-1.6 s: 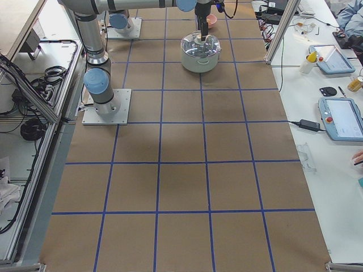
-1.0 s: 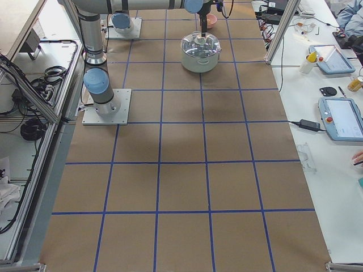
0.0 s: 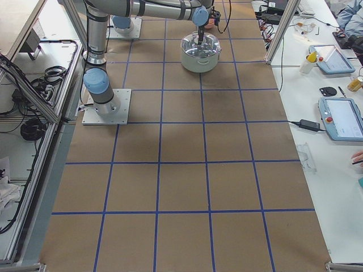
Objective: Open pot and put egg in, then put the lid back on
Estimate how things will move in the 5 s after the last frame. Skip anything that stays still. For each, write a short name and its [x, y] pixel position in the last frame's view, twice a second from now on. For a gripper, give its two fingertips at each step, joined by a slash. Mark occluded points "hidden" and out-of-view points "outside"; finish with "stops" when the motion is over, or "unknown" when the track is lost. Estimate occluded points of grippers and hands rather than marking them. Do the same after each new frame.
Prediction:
glass pot lid: [200, 44] [202, 44] [204, 43] [207, 46] [211, 60] [212, 67] stops
robot's left gripper: [210, 3]/[210, 8] [210, 10]/[210, 15] [209, 13]/[208, 18] [207, 15]/[207, 20] [207, 16]/[206, 21] [207, 18]/[206, 23] [207, 19]/[206, 23] [207, 18]/[206, 21] [203, 14]/[203, 17] [202, 3]/[202, 7] [205, 3]/[205, 6]
robot's right gripper: [200, 35]/[200, 44] [200, 37]/[200, 43] [203, 33]/[203, 38] [209, 39]/[210, 45] [212, 55]/[214, 62] [211, 59]/[213, 66] stops

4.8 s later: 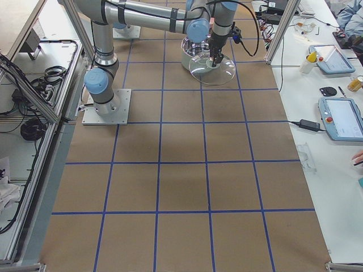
glass pot lid: [212, 69] [212, 69] [212, 69] [212, 69] [212, 70] [212, 69] [212, 67] [210, 57] [208, 46] [206, 37] [204, 39]
robot's left gripper: [203, 1]/[204, 5] [206, 7]/[206, 11] [204, 18]/[203, 21] [206, 30]/[206, 33] [204, 39]/[204, 42] [204, 35]/[204, 41] [207, 18]/[207, 27] outside outside outside outside
robot's right gripper: [211, 59]/[214, 66] [211, 60]/[214, 66] [211, 60]/[214, 67] [211, 60]/[214, 67] [211, 60]/[214, 67] [211, 61]/[214, 68] [211, 59]/[214, 66] [207, 47]/[209, 53] [204, 30]/[205, 36] stops

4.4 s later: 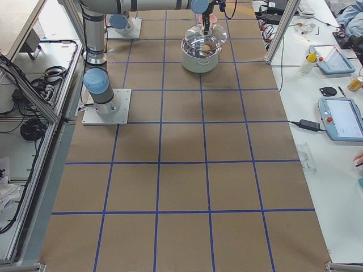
glass pot lid: [206, 36] [204, 39] [203, 40] [202, 41] [201, 43] stops
robot's right gripper: [205, 29]/[206, 34] [204, 30]/[204, 36] [204, 32]/[204, 37] [203, 33]/[203, 39] [202, 34]/[202, 40] [200, 35]/[200, 41] [200, 36]/[200, 41] [200, 36]/[200, 42] [200, 36]/[200, 42] [201, 33]/[201, 41] [205, 35]/[206, 43]

